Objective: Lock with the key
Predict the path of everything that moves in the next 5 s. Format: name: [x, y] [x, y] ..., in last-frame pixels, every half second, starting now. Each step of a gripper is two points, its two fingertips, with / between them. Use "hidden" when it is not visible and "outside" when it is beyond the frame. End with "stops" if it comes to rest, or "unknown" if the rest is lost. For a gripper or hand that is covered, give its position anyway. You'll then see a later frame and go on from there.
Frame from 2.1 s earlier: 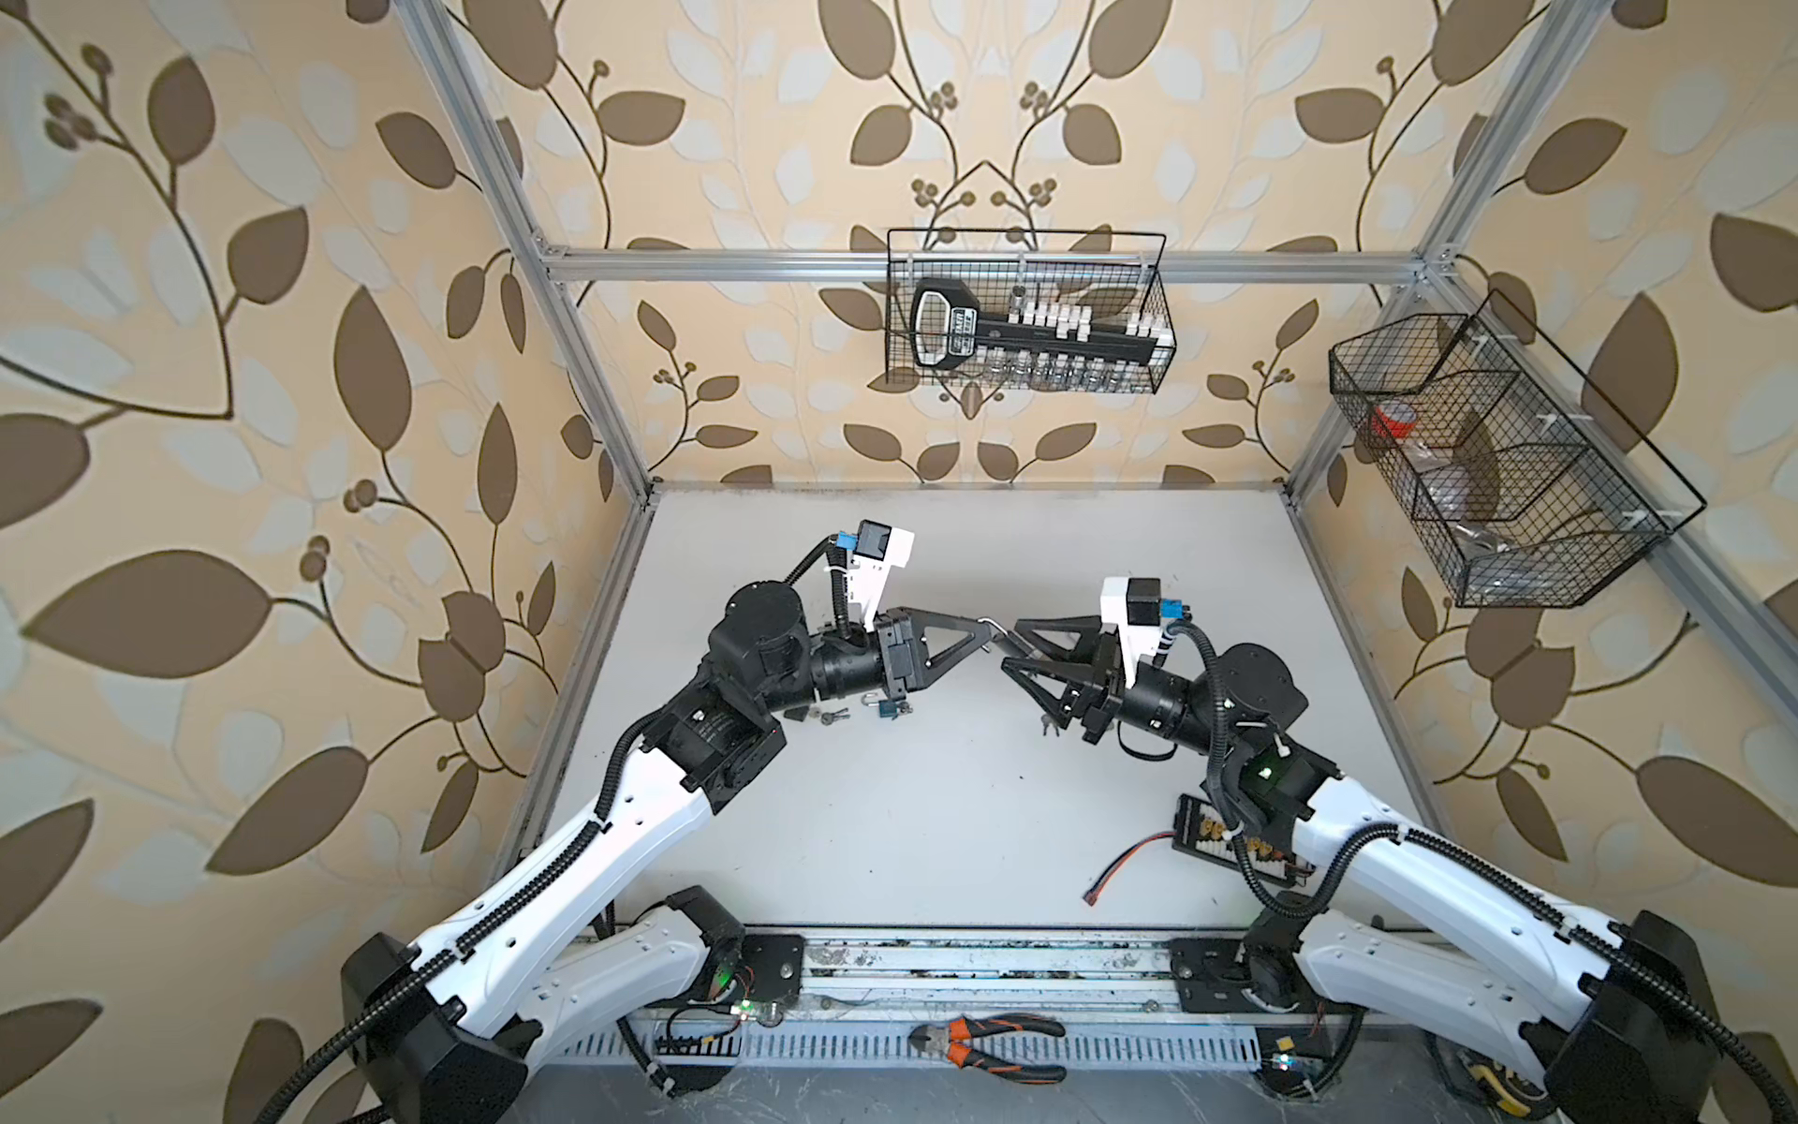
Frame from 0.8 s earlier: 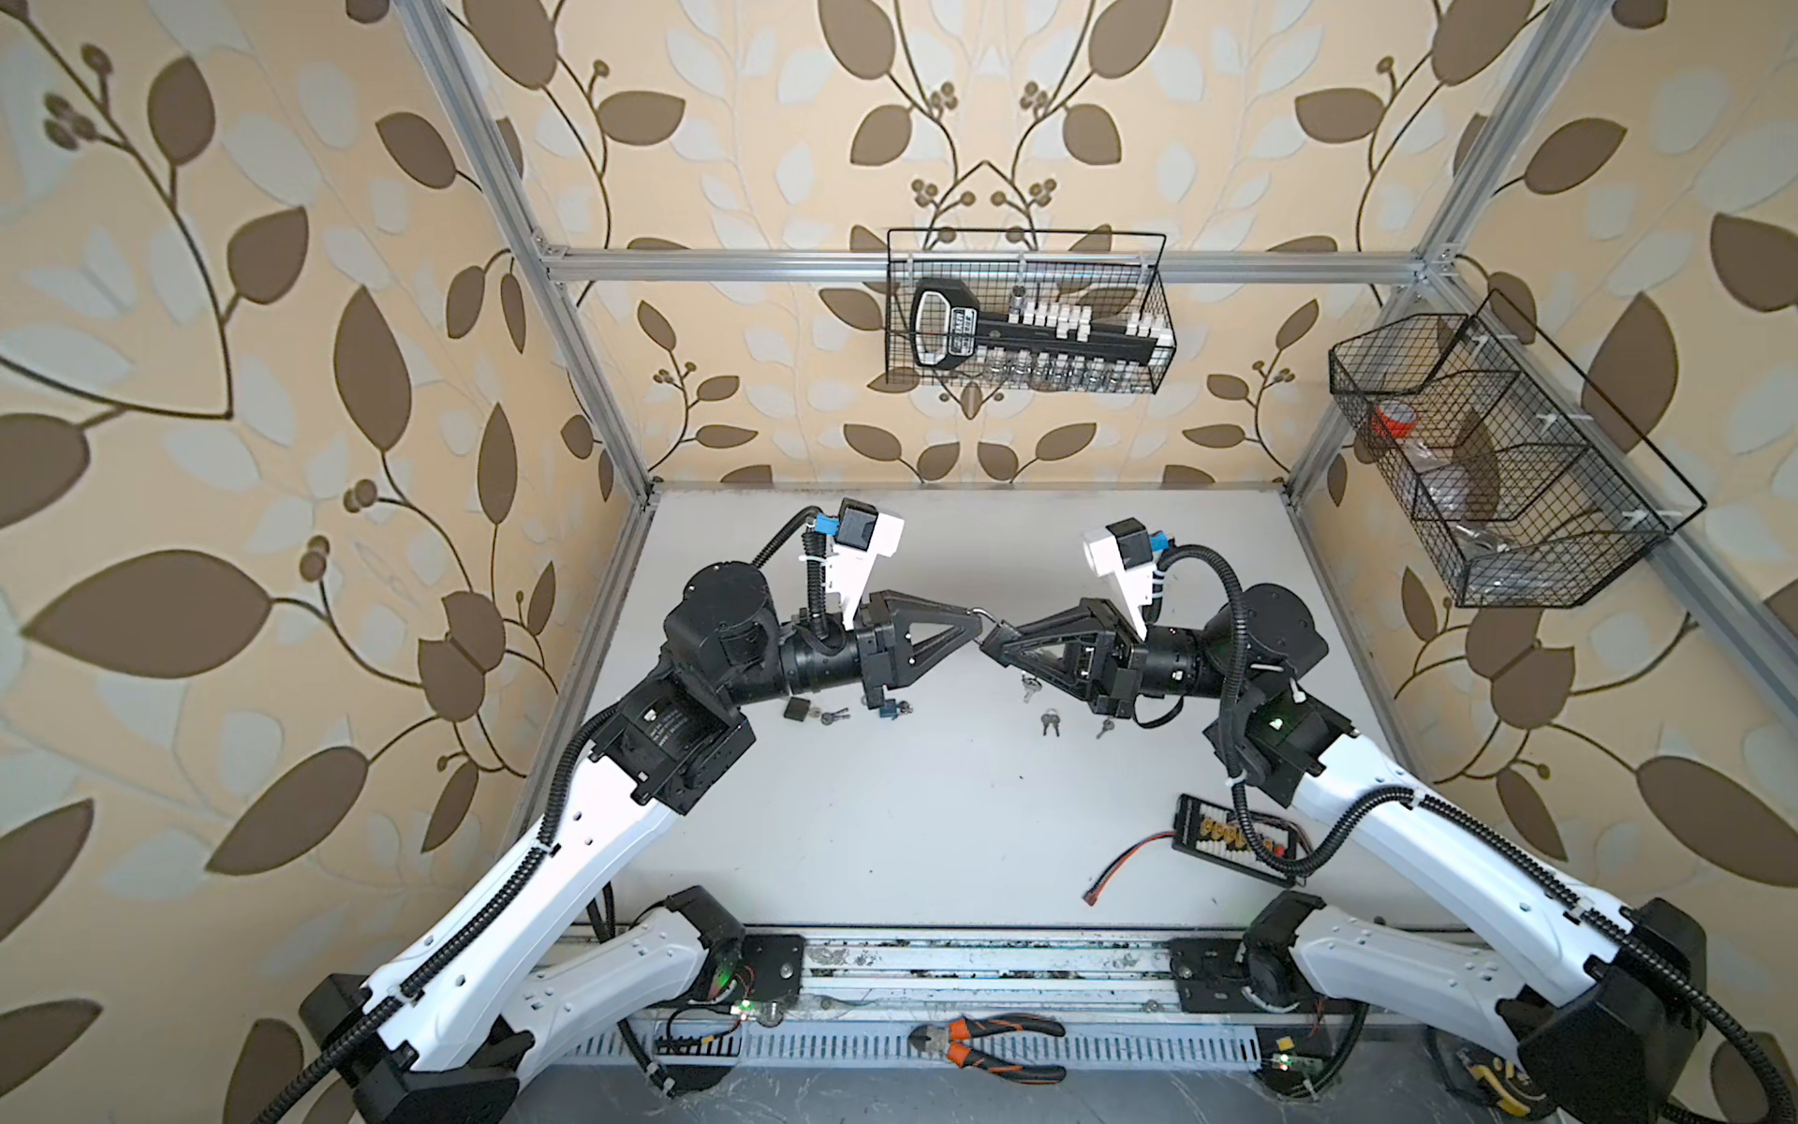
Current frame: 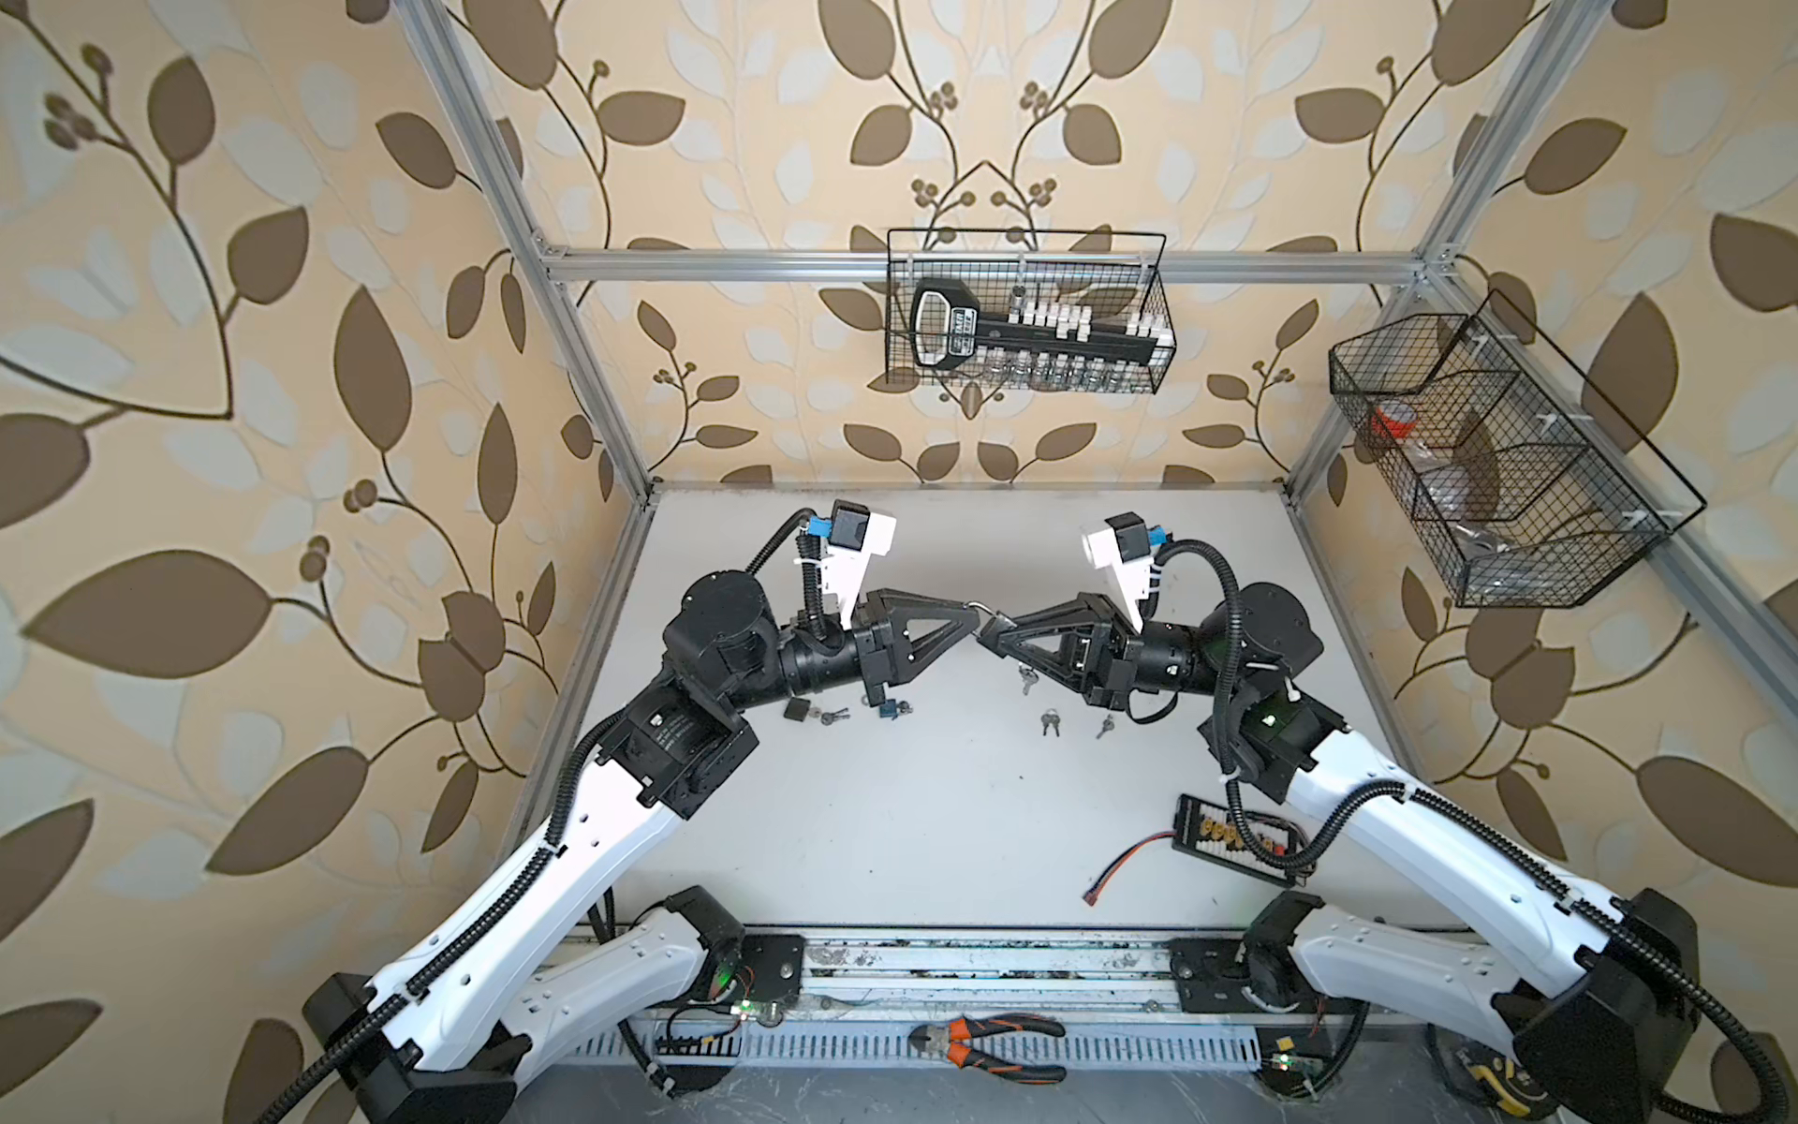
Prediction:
robot's right gripper: [999, 637]/[997, 632] [1002, 628]/[1001, 623] [998, 626]/[997, 622] [1006, 612]/[1003, 607] [1017, 635]/[1015, 629] [1026, 665]/[1021, 645] [1031, 655]/[1054, 619] [1020, 706]/[1044, 667] [1016, 706]/[1029, 668] [1015, 705]/[1021, 680] [1019, 698]/[1020, 691]

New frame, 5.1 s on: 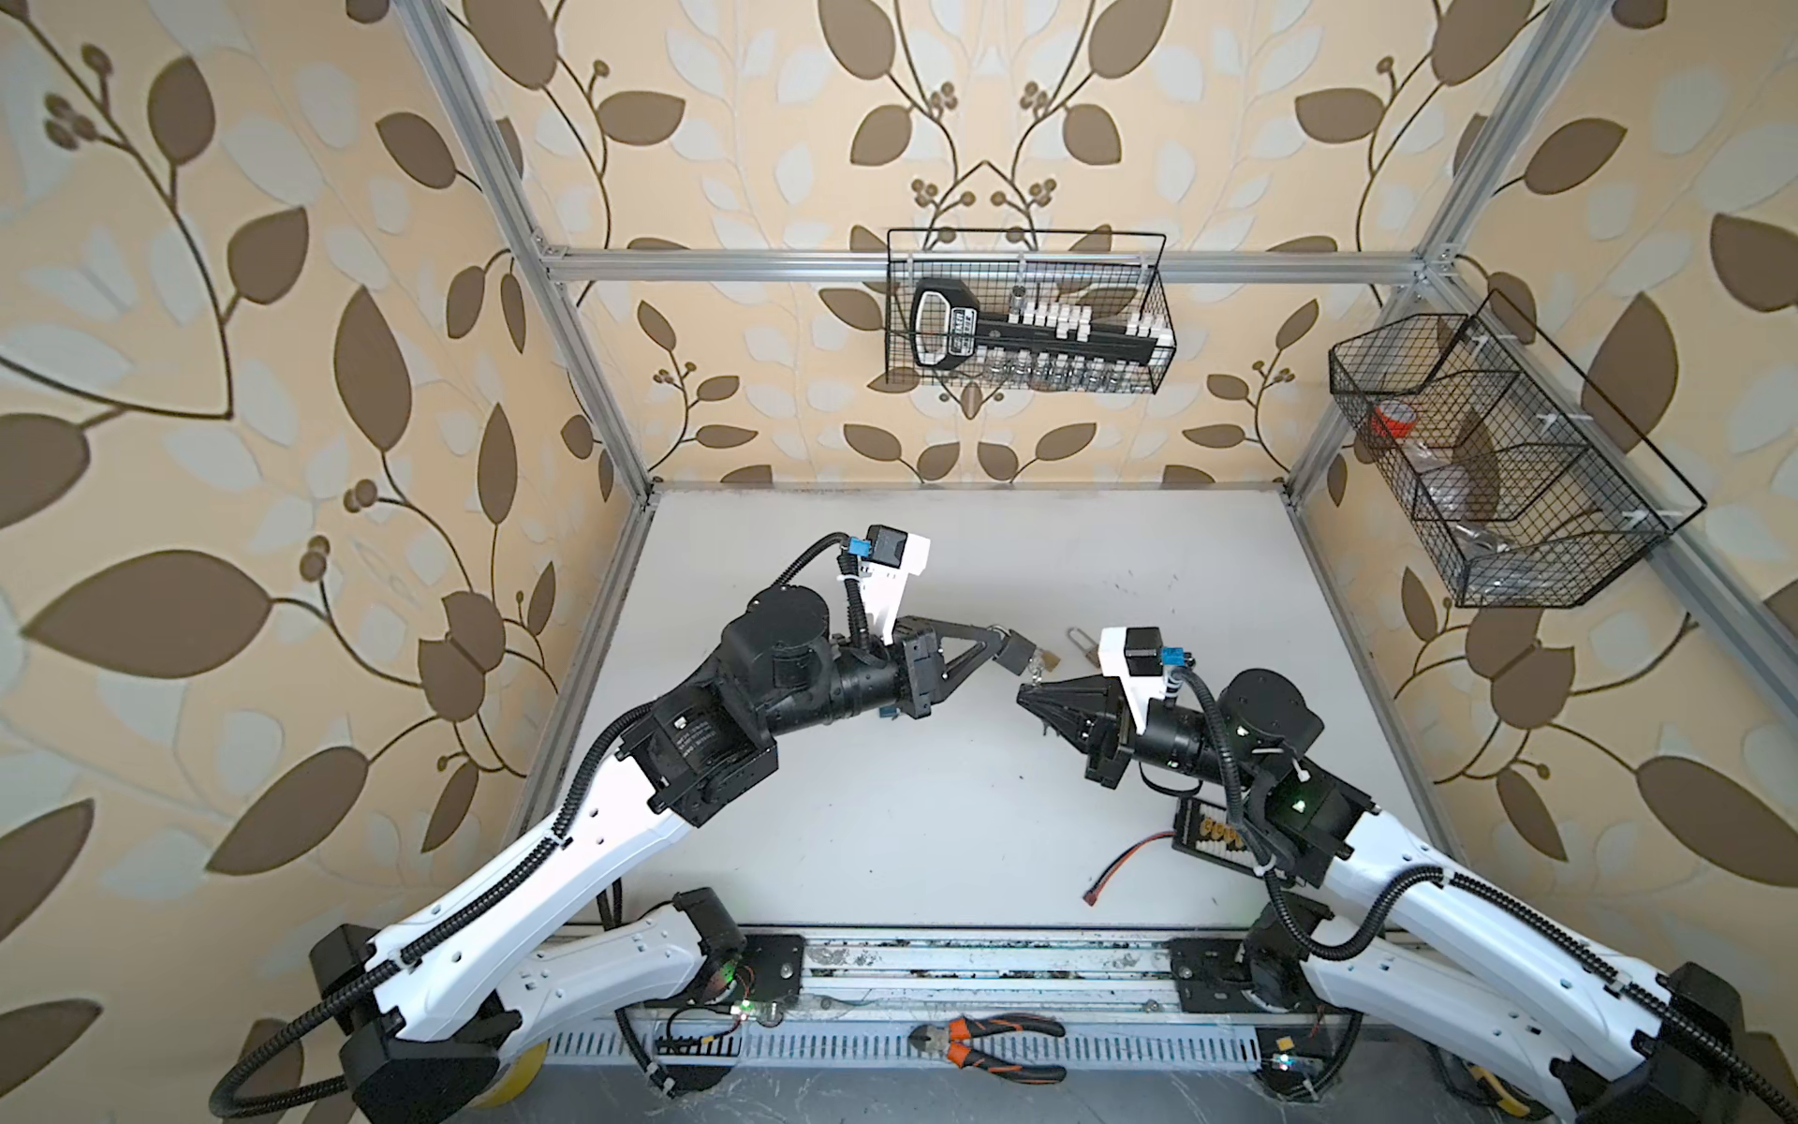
black padlock: [1008, 649] [1003, 649] [994, 650] [964, 636] [933, 650] [899, 680] [841, 689] [847, 692] [860, 694] [864, 692] [896, 684]
silver keys on a ring: [1031, 680] [1031, 677] [1025, 679] [1023, 692] [1042, 680] hidden hidden [992, 741] [993, 734] [997, 721] [997, 717]
robot's left gripper: [995, 639]/[997, 640] [989, 640]/[991, 641] [981, 644]/[984, 645] [947, 624]/[950, 626] [930, 644]/[934, 645] [897, 673]/[901, 673] [836, 681]/[840, 680] [844, 684]/[848, 683] [857, 688]/[861, 687] [858, 687]/[862, 687] [886, 667]/[889, 666]
robot's right gripper: [1019, 696]/[1020, 693] [1027, 682]/[1028, 679] [1026, 681]/[1027, 678] [1027, 688]/[1028, 686] [1046, 682]/[1048, 681] [1052, 702]/[1055, 701] [1013, 722]/[1016, 721] [997, 742]/[999, 741] [1011, 736]/[1013, 736] [998, 720]/[1015, 716] [1015, 655]/[1066, 636]

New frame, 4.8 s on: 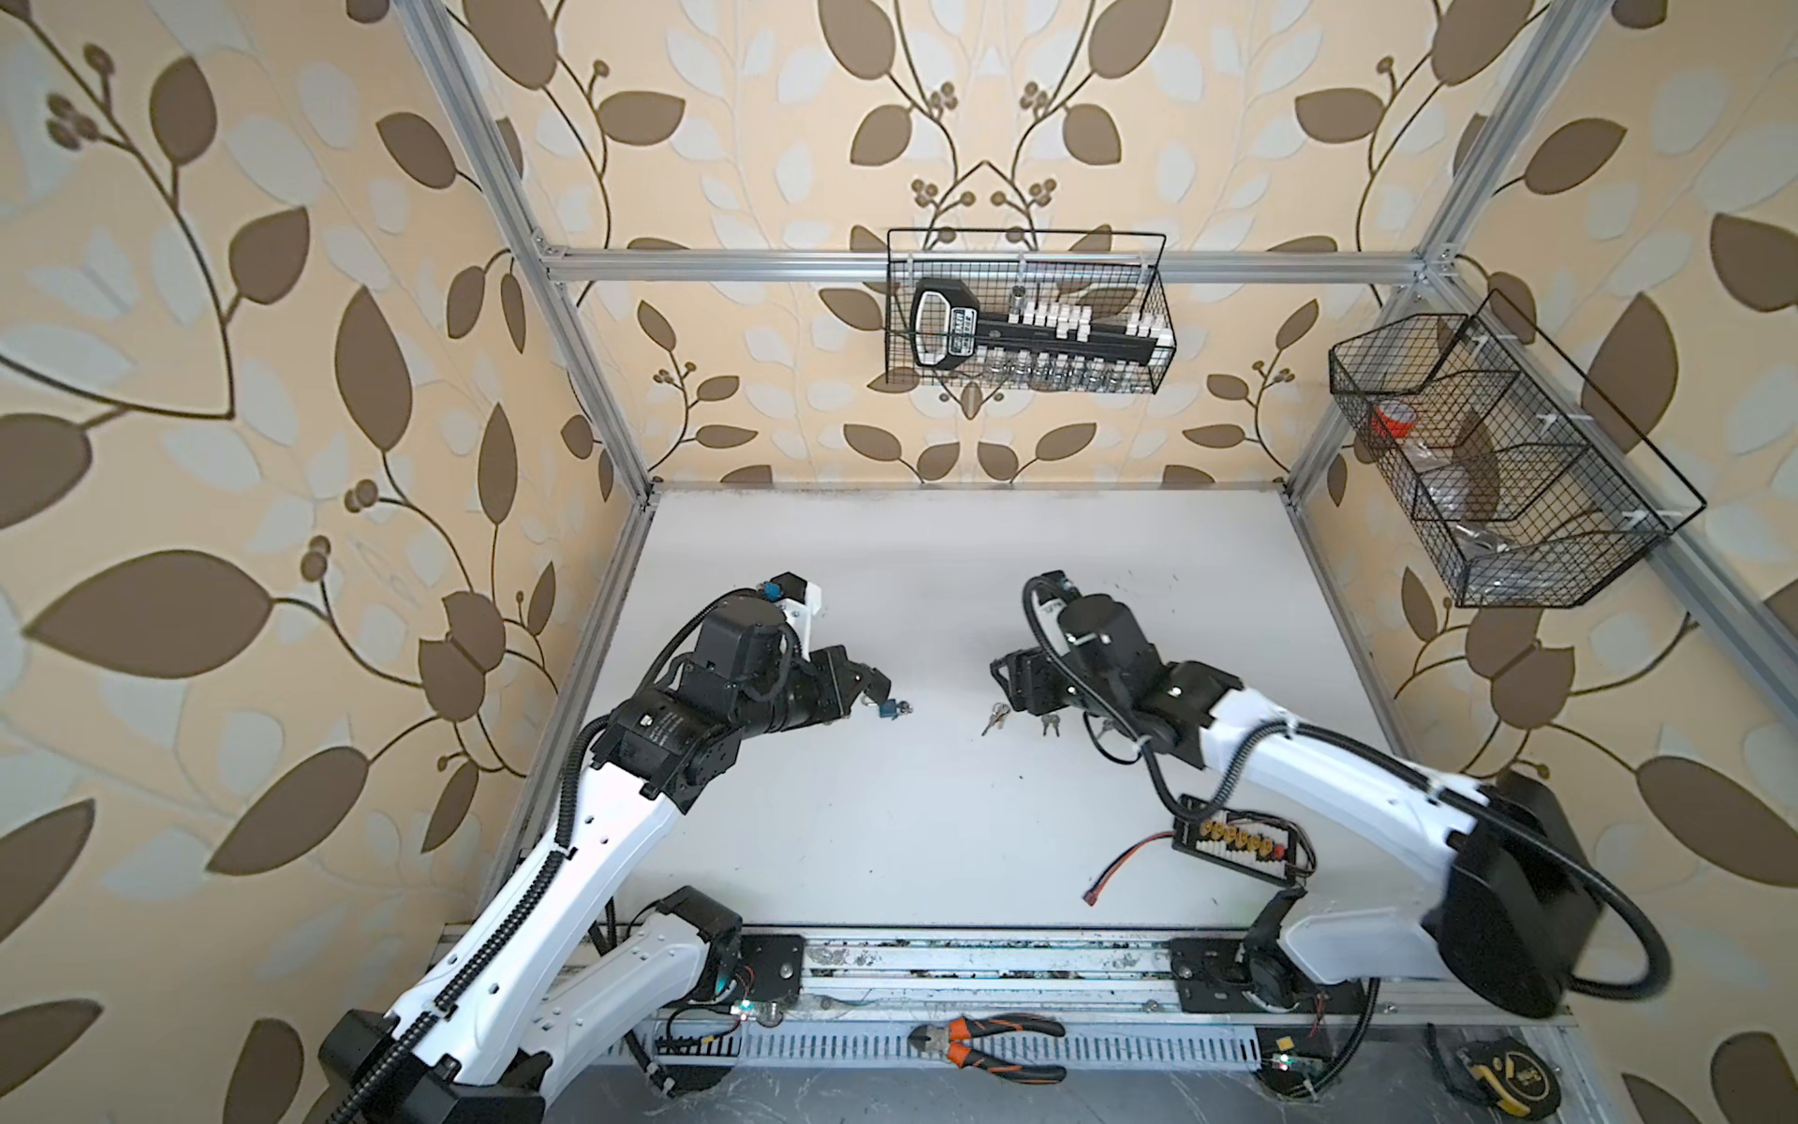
black padlock: [871, 683] [947, 686] [989, 708] [989, 708] [989, 708] [989, 708] [1034, 647] [1031, 637] [1013, 644] [995, 651] [992, 652]
robot's left gripper: [865, 676]/[869, 675] [938, 676]/[941, 675] [979, 697]/[982, 697] [980, 697]/[983, 696] [983, 698]/[985, 698] [982, 699]/[985, 699] [905, 653]/[974, 655] [792, 662]/[863, 641] [770, 675]/[837, 644] stops
robot's right gripper: [994, 669]/[1039, 657] [1016, 695]/[1054, 646] [987, 737]/[1024, 679] [979, 740]/[1007, 694] [982, 728]/[1000, 699] [984, 724]/[998, 701] [1027, 666]/[1045, 651] [1007, 645]/[1025, 638] [992, 654]/[1009, 646] stops

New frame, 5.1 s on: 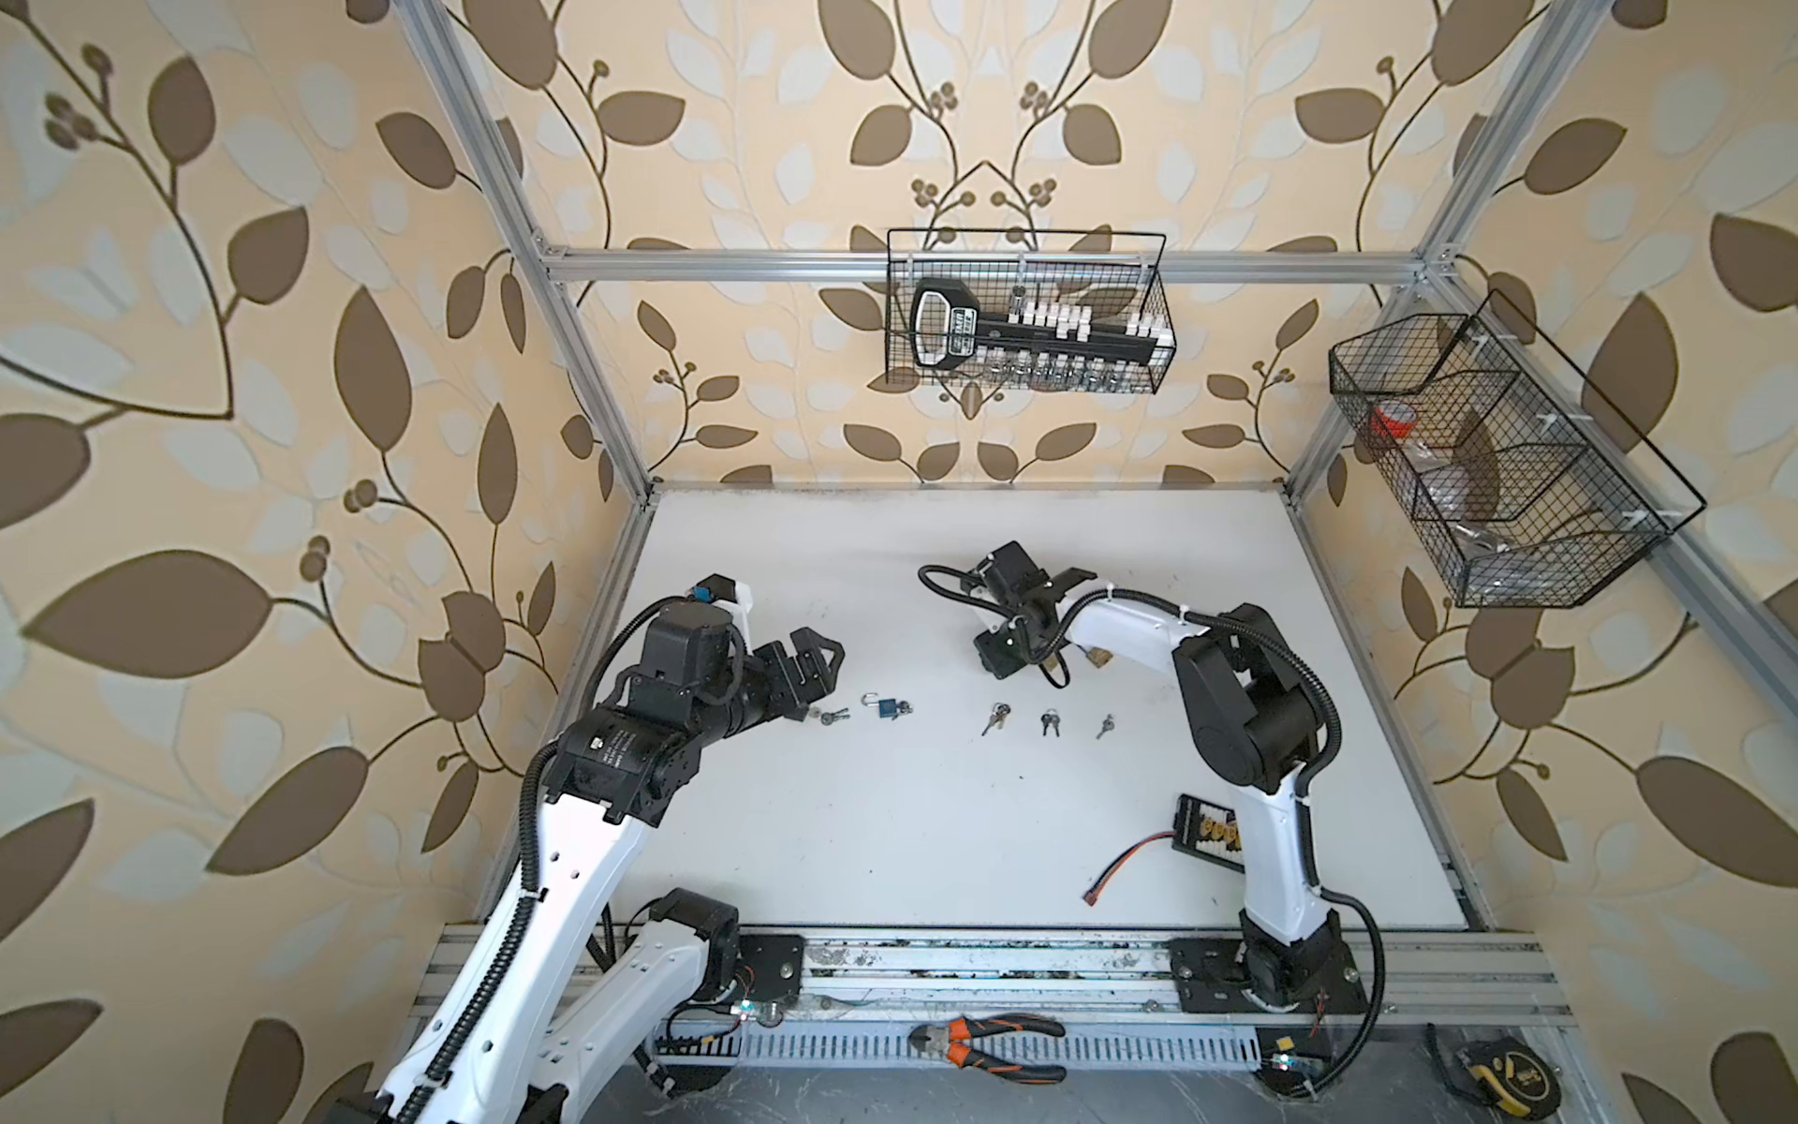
black padlock with long shackle: [792, 702] [792, 702] [792, 702] [792, 702] [792, 702] [792, 702] [795, 703] [807, 705] [895, 636] [977, 634] [973, 672]
dark metal keys on a ring: [829, 714] [829, 714] [829, 714] [829, 714] hidden hidden hidden hidden hidden [1007, 672] [1018, 716]
robot's left gripper: [774, 681]/[840, 651] [779, 685]/[847, 659] [807, 681]/[870, 651] [709, 683]/[748, 626] [710, 685]/[745, 626] [712, 685]/[747, 626] [712, 685]/[748, 626] [714, 684]/[749, 627] [739, 652]/[779, 610] [878, 617]/[902, 615] [959, 648]/[974, 661]
robot's right gripper: [987, 665]/[1007, 653] [985, 630]/[1018, 610] [938, 676]/[967, 639] [839, 725]/[852, 680] [789, 718]/[804, 677] [786, 726]/[799, 690] [789, 718]/[798, 695] [803, 721]/[810, 702] [876, 637]/[889, 621] [971, 658]/[977, 640] [975, 703]/[971, 684]

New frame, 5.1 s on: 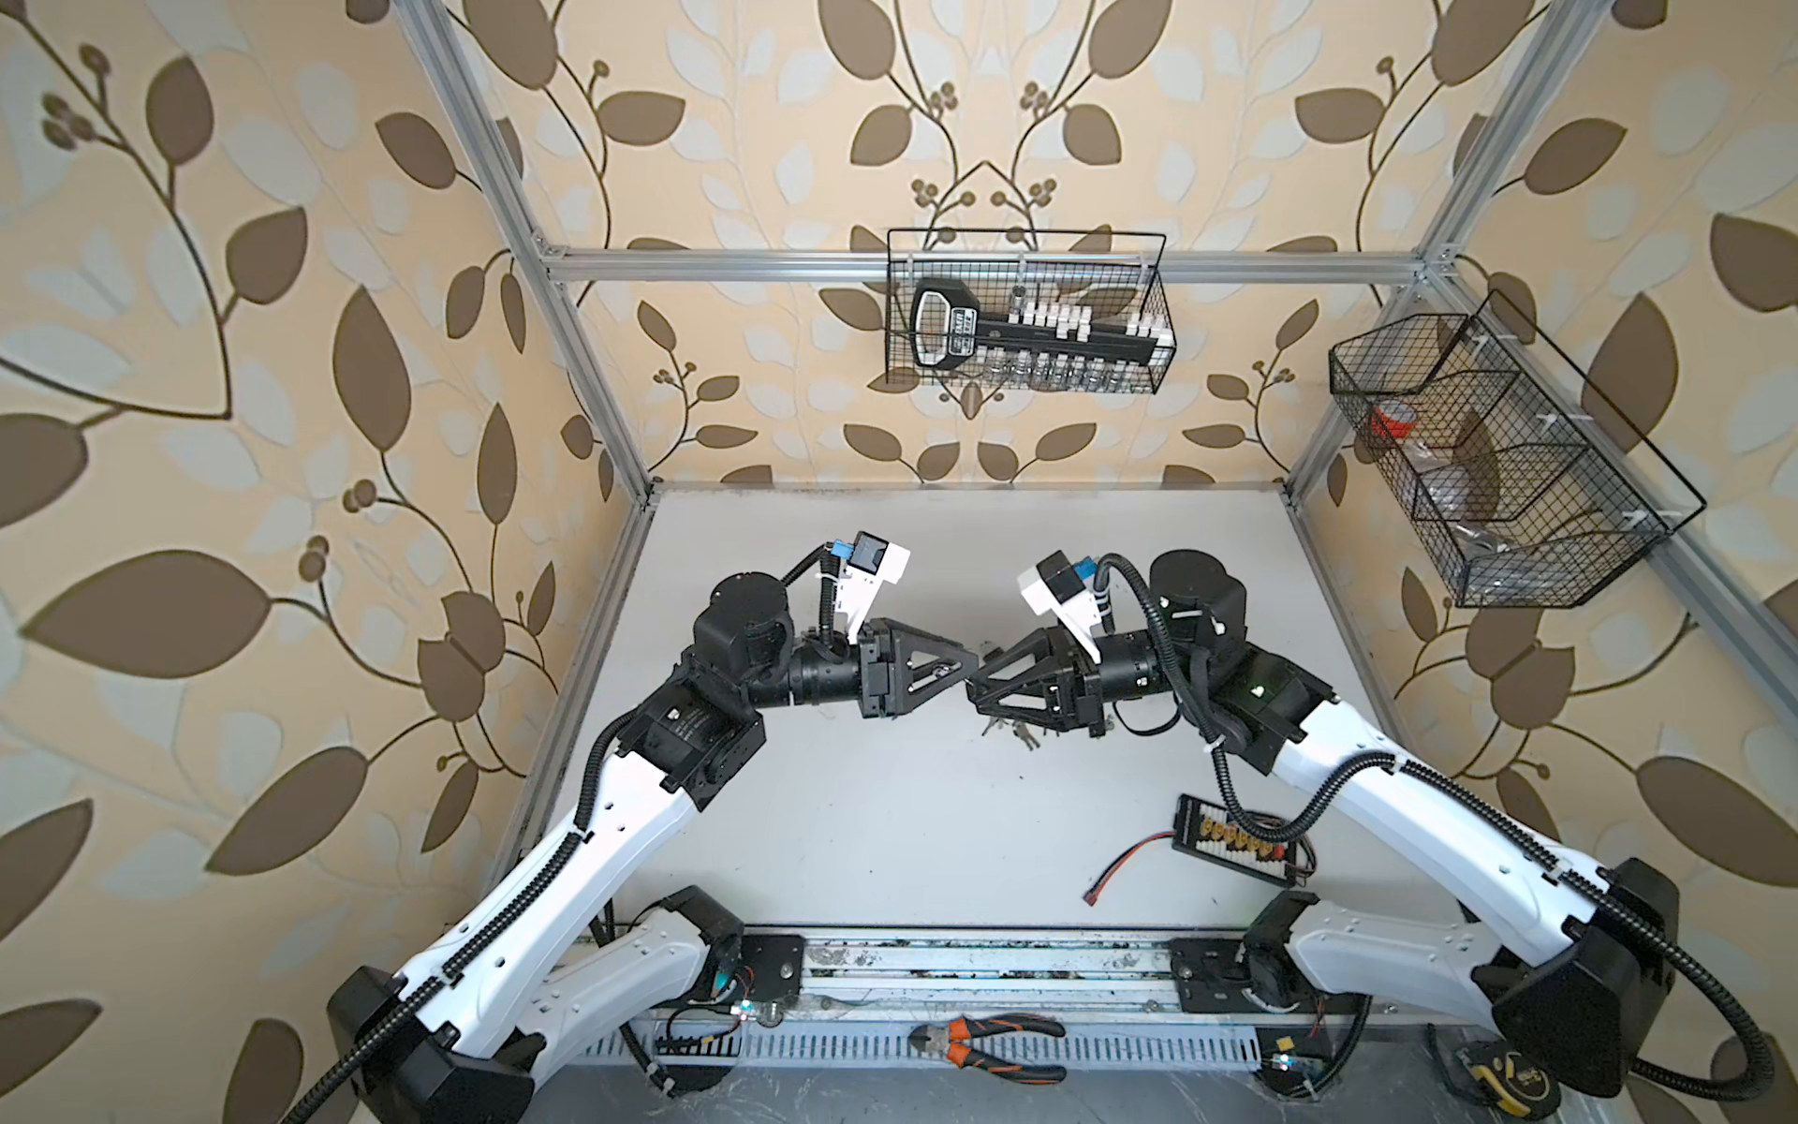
black padlock with long shackle: [972, 680] [988, 666] [990, 663] [987, 663] [982, 656] [978, 646] stops
dark metal keys on a ring: [1020, 725] [1013, 709] [1015, 698] [1010, 699] [1007, 694] [1006, 684] [1008, 666] [1009, 666] [1011, 669] [1025, 677] [1028, 674]
robot's left gripper: [962, 650]/[975, 662] [961, 649]/[970, 657] [957, 645]/[974, 659] [960, 648]/[968, 655] [961, 649]/[963, 650] [955, 622]/[956, 623] [954, 615]/[956, 615] [956, 614]/[956, 615] [946, 613]/[948, 614] [957, 613]/[958, 615] [962, 610]/[963, 613]
robot's right gripper: [978, 702]/[974, 682] [997, 682]/[993, 662] [995, 690]/[990, 671] [987, 682]/[984, 665] [990, 681]/[987, 662] [1028, 651]/[1041, 599] [987, 660]/[998, 614] [980, 648]/[986, 626] [979, 648]/[980, 639] stops

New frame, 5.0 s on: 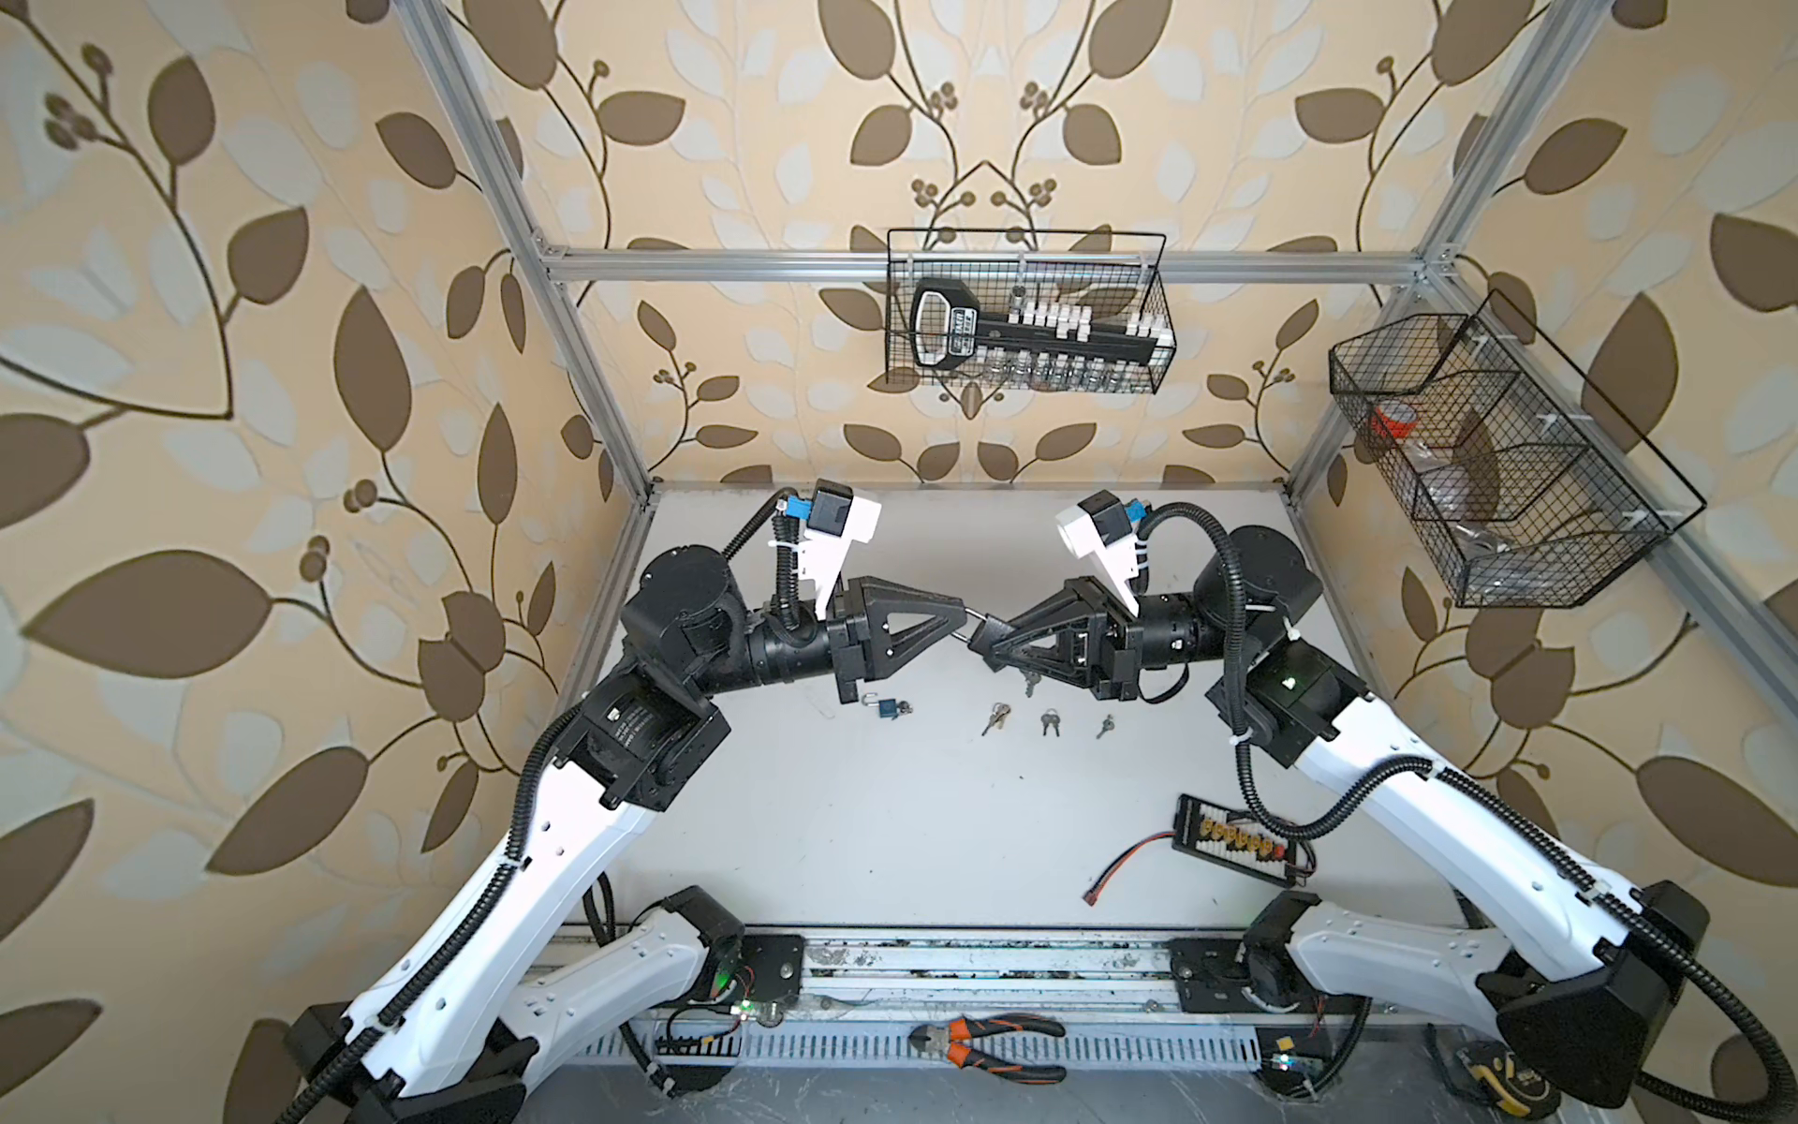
dark metal keys on a ring: [1028, 674] [1038, 673] [1048, 672] [1013, 672] [979, 672] stops
robot's left gripper: [962, 610]/[963, 613] [969, 618]/[970, 620] [1004, 621]/[1006, 624] [982, 656]/[985, 658] [945, 635]/[949, 636] stops
robot's right gripper: [993, 649]/[990, 643] [992, 649]/[989, 643] [1011, 648]/[1007, 641] [1038, 656]/[1043, 606] [1043, 659]/[1079, 616] [997, 705]/[1023, 655] [974, 689]/[997, 650] [961, 688]/[979, 664] [965, 681]/[984, 660] [972, 674]/[984, 660] [978, 673]/[989, 660]

